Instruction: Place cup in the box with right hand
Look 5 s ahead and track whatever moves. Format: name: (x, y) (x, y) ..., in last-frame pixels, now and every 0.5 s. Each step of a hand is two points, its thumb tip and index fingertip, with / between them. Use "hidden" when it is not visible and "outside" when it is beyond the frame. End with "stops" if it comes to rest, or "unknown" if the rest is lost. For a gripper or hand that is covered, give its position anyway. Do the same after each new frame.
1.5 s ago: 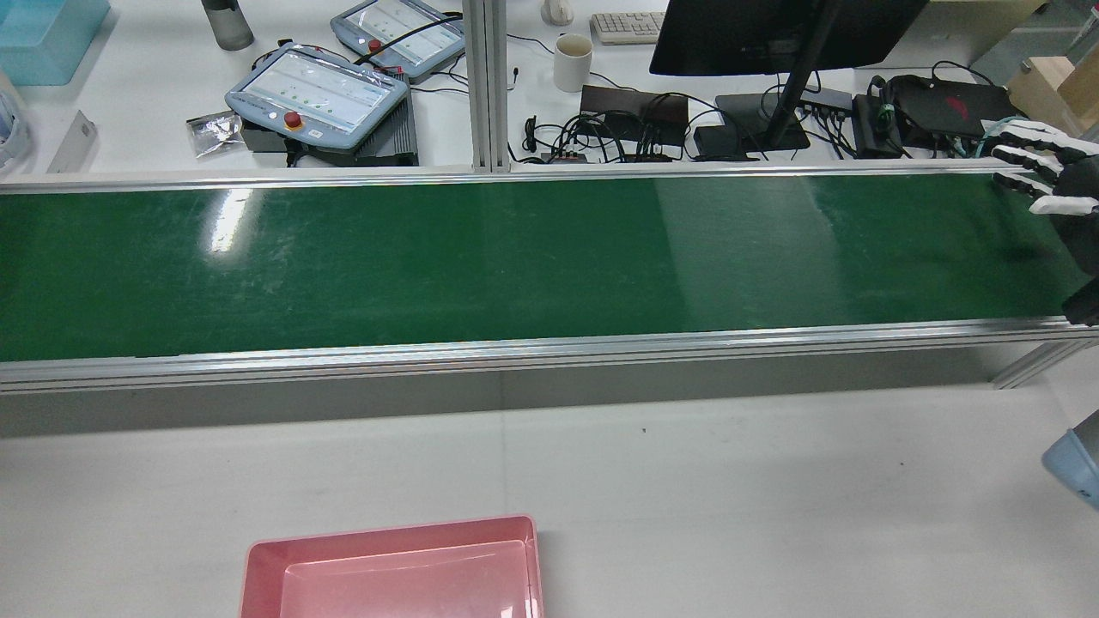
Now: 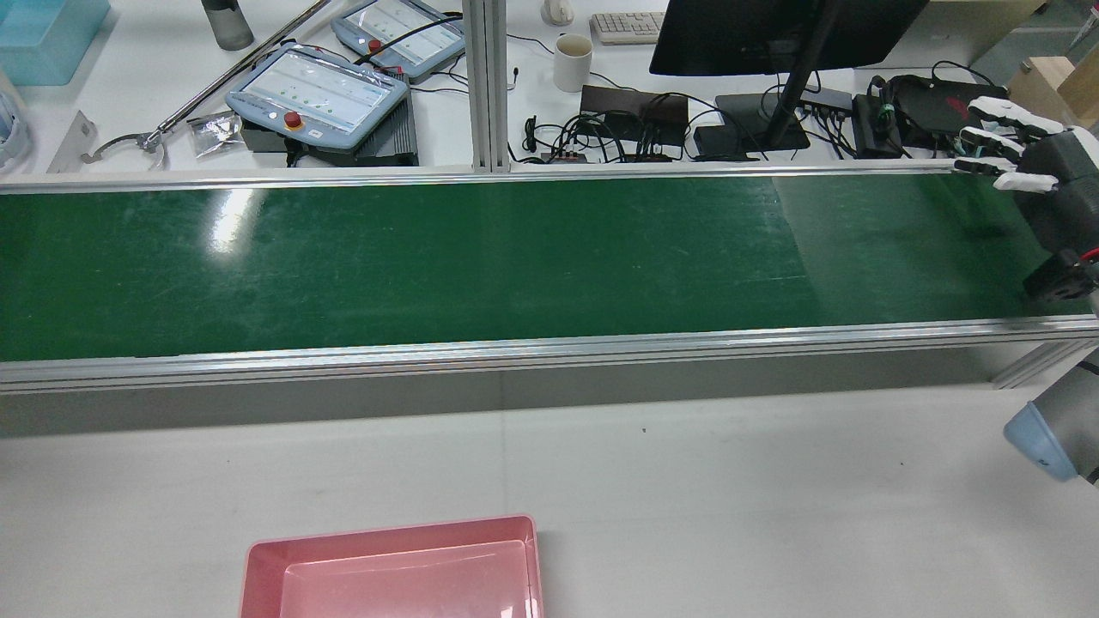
blue plastic cup: hidden hidden (21, 211) (56, 209) (102, 207) (154, 206) (206, 204) (257, 202) (309, 201) (360, 200) (411, 198)
right robot hand: (996, 184)/(970, 105) (997, 184)/(973, 108) (999, 185)/(976, 111) (988, 183)/(969, 110) (978, 186)/(961, 112) (975, 187)/(960, 109) (975, 178)/(960, 100) (973, 163)/(960, 79) (935, 199)/(920, 111) (955, 188)/(937, 97) (969, 194)/(948, 109)

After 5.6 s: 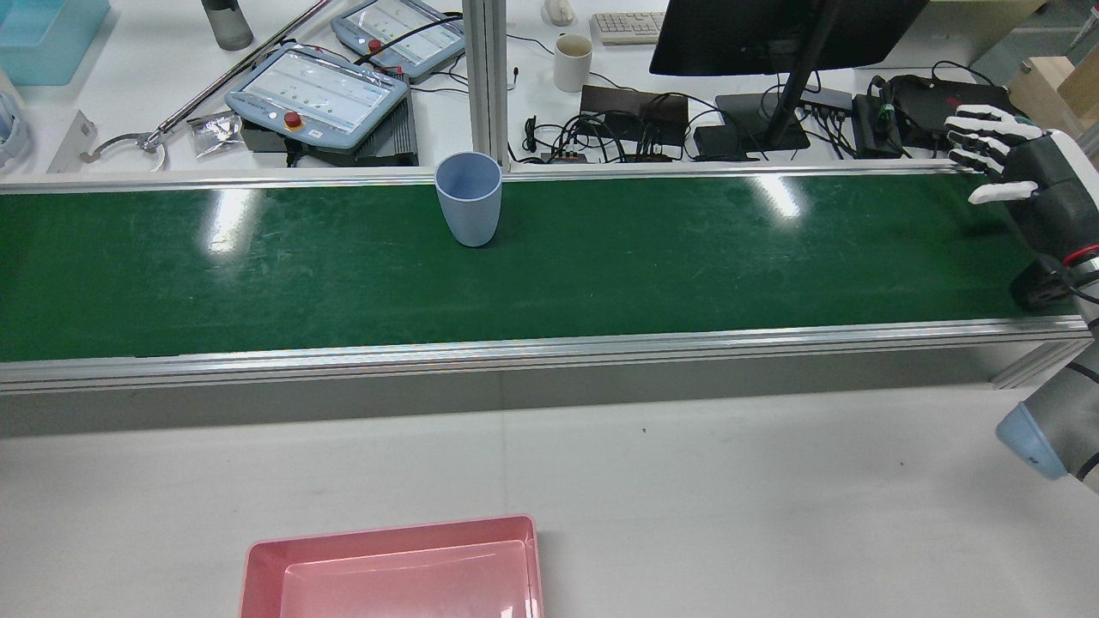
blue plastic cup: (469, 196) (519, 196) (566, 194) (613, 193) (661, 192) (706, 191) (751, 190) (795, 189) (836, 188) (875, 187) (913, 184)
right robot hand: (970, 199)/(946, 120) (962, 194)/(941, 122) (946, 191)/(931, 115) (932, 196)/(914, 121) (919, 204)/(899, 126) (912, 209)/(891, 128) (906, 213)/(885, 132) (900, 216)/(880, 138) stops

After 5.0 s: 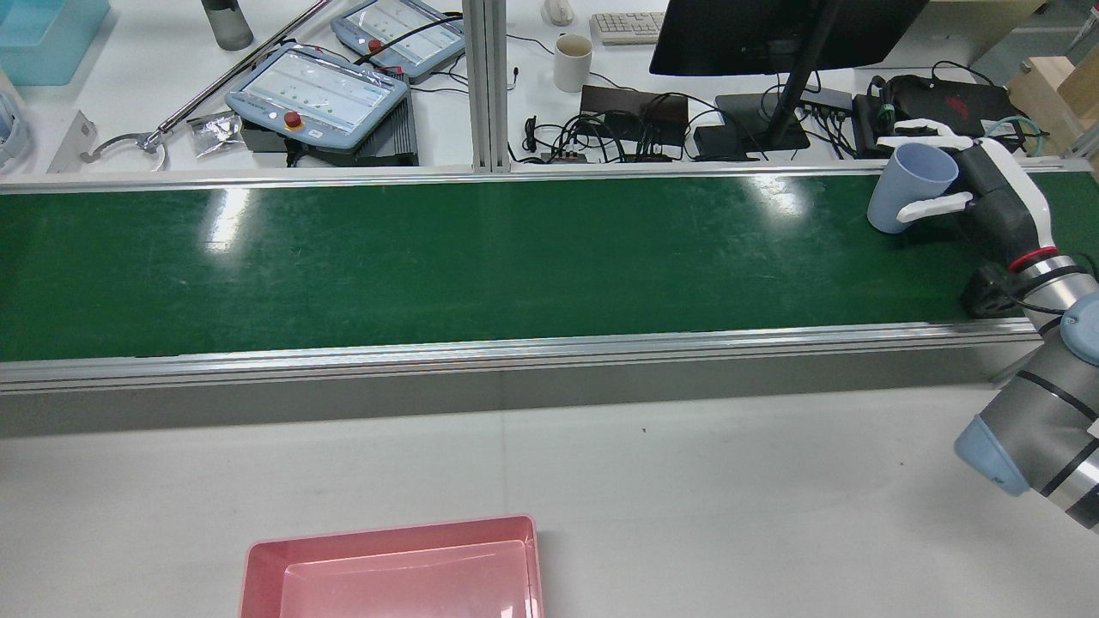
blue plastic cup: (912, 185) (934, 167) (933, 130) (920, 91) (717, 245) (571, 426) (483, 498) (434, 526) (438, 557) (483, 616) (433, 616)
right robot hand: (898, 218)/(877, 141) (911, 221)/(902, 131) (897, 191)/(897, 97) (872, 154)/(878, 58) (683, 317)/(662, 218) (551, 489)/(508, 400) (469, 561)/(422, 473) (428, 594)/(375, 493) (427, 590)/(361, 474) (482, 514)/(424, 413) (606, 334)/(590, 261)

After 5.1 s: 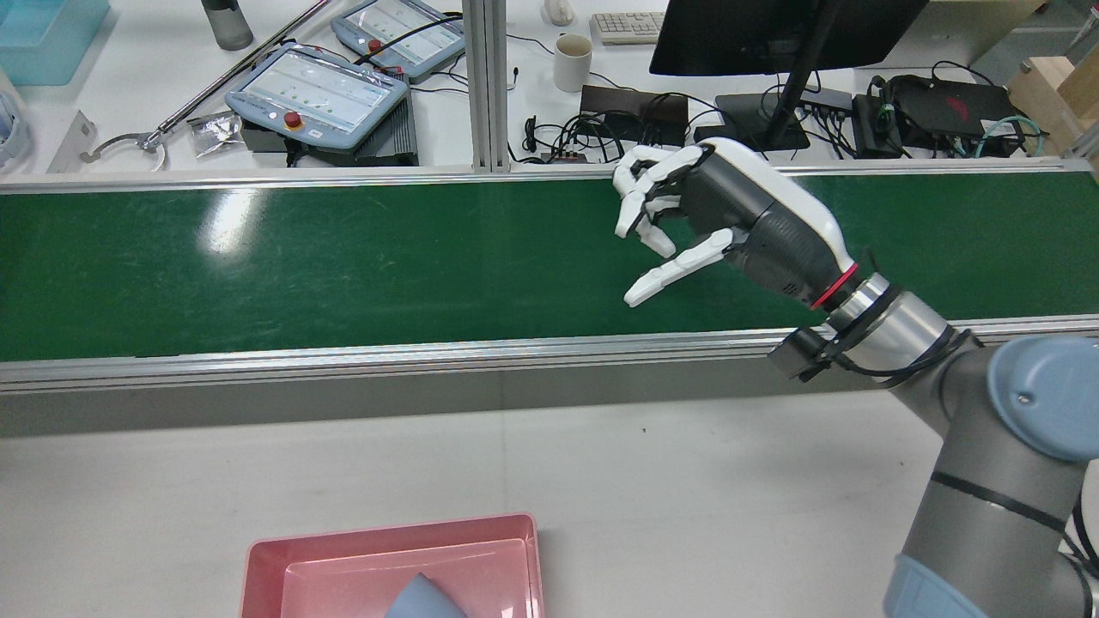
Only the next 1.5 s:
blue plastic cup: (424, 616) (446, 616) (467, 616) (494, 616)
robot's right hand: (651, 213) (916, 54) outside outside

